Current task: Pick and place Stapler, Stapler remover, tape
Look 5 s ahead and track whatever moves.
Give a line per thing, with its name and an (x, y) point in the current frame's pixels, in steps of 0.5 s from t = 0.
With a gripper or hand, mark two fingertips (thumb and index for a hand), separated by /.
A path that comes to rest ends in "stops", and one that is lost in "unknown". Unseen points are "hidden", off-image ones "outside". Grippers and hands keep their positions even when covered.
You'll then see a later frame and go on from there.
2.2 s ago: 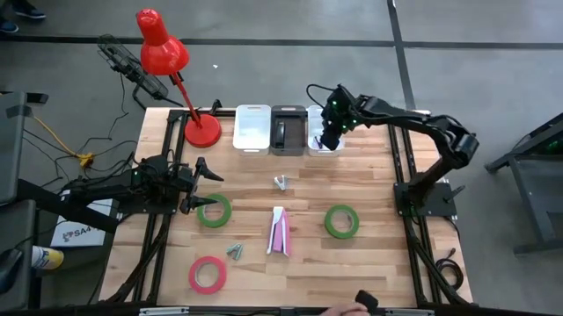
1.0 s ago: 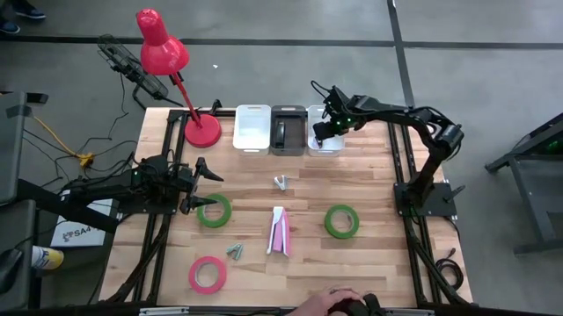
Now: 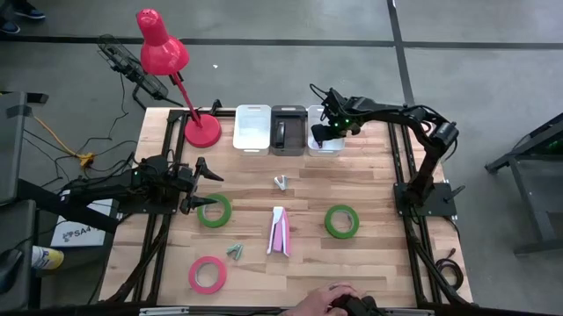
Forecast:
human hand: (346, 312)/(362, 296) (347, 312)/(362, 295) (348, 312)/(362, 295) (352, 314)/(363, 298) (354, 314)/(365, 303) (356, 314)/(369, 311) outside outside outside outside outside
robot's right gripper: (323, 139)/(328, 139) (322, 141)/(326, 140) (320, 142)/(327, 140) (320, 139)/(329, 135) (319, 137)/(329, 132) (311, 142)/(320, 135) (300, 160)/(309, 152) (294, 177)/(304, 167) (288, 185)/(298, 175) (276, 187)/(287, 177) (278, 188)/(289, 180)

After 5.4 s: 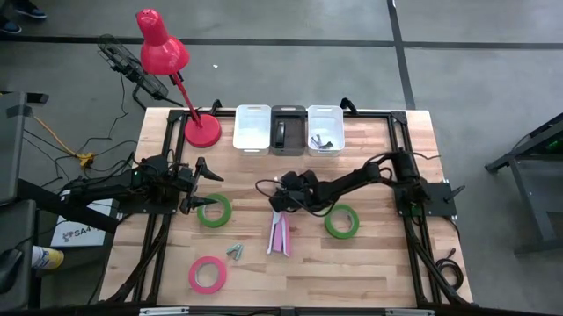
robot's right gripper: (277, 186)/(289, 178) (276, 182)/(288, 174) (280, 183)/(288, 177) (281, 185)/(284, 183) (281, 183)/(284, 180) (301, 154)/(305, 152) (318, 137)/(322, 135) (326, 135)/(328, 132) (329, 137)/(330, 134) stops

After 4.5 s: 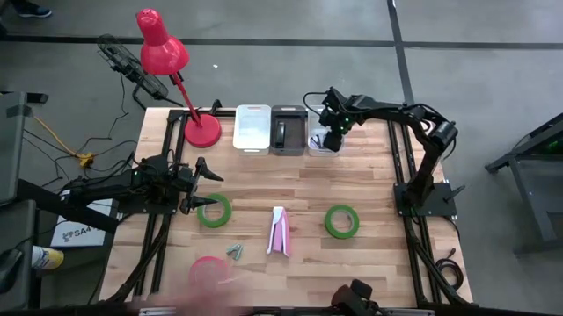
robot's left gripper: (224, 181)/(217, 202) (224, 181)/(217, 202) (224, 181)/(217, 202) (224, 181)/(217, 202) (224, 178)/(219, 198) (223, 167)/(222, 187) (223, 167)/(222, 187) (223, 170)/(220, 183) (224, 184)/(217, 197) (220, 197)/(210, 208) (222, 192)/(215, 200)
robot's right gripper: (329, 140)/(332, 133) (329, 139)/(333, 133) (327, 137)/(330, 130) (327, 131)/(330, 124) (332, 122)/(336, 114) (337, 118)/(341, 111) (344, 120)/(349, 112) (348, 117)/(353, 110) (348, 117)/(354, 110) (349, 120)/(355, 113) (351, 122)/(356, 116)

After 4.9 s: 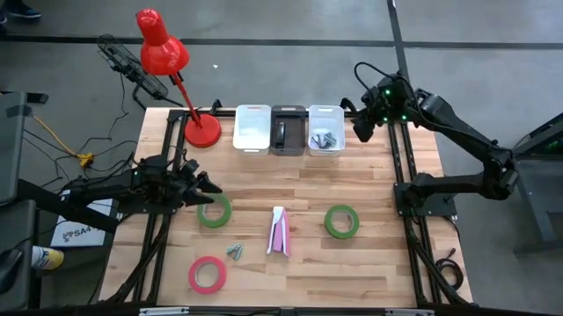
robot's left gripper: (222, 192)/(214, 201) (222, 191)/(216, 196) (210, 186)/(213, 192) (214, 194)/(221, 199) (215, 219)/(226, 224) (228, 238)/(239, 244) (226, 245)/(238, 250) (227, 244)/(239, 251) (231, 243)/(242, 251) stops
robot's right gripper: (350, 121)/(356, 115) (352, 124)/(357, 117) (352, 124)/(357, 117) (356, 130)/(361, 123) (360, 134)/(364, 126) (363, 133)/(367, 125) (364, 134)/(367, 126) stops

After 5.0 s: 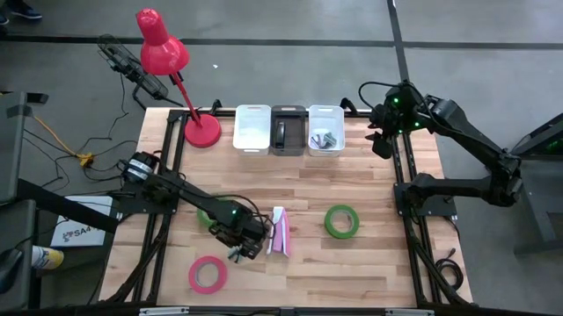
robot's left gripper: (231, 247)/(242, 255) (228, 249)/(239, 257) (223, 253)/(235, 261) (220, 258)/(232, 267) (224, 257)/(232, 263) (226, 258)/(230, 261) (229, 256)/(234, 260) (231, 255)/(240, 261) (231, 256)/(243, 262) (232, 253)/(244, 259) (234, 249)/(246, 254)

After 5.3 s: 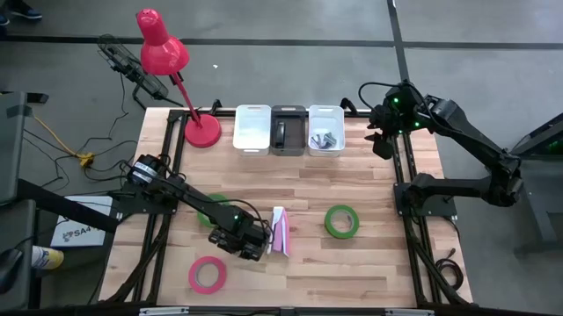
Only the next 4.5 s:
teal staple remover: hidden hidden hidden hidden hidden hidden hidden (289, 171) (294, 165) (298, 159)
robot's left gripper: (234, 249)/(246, 254) (234, 249)/(242, 252) (235, 248)/(239, 251) (236, 244)/(240, 247) (246, 223)/(250, 226) (264, 199)/(268, 202) (282, 184)/(285, 187) (289, 172)/(292, 175) (295, 163)/(297, 166) (302, 158)/(304, 162)
robot's right gripper: (365, 139)/(367, 130) (365, 139)/(367, 130) (361, 142)/(363, 133) (354, 141)/(355, 132) (345, 142)/(345, 133) (331, 149)/(329, 140) (317, 164)/(315, 155) (309, 162)/(308, 153) (307, 156)/(306, 146) (305, 160)/(302, 147)

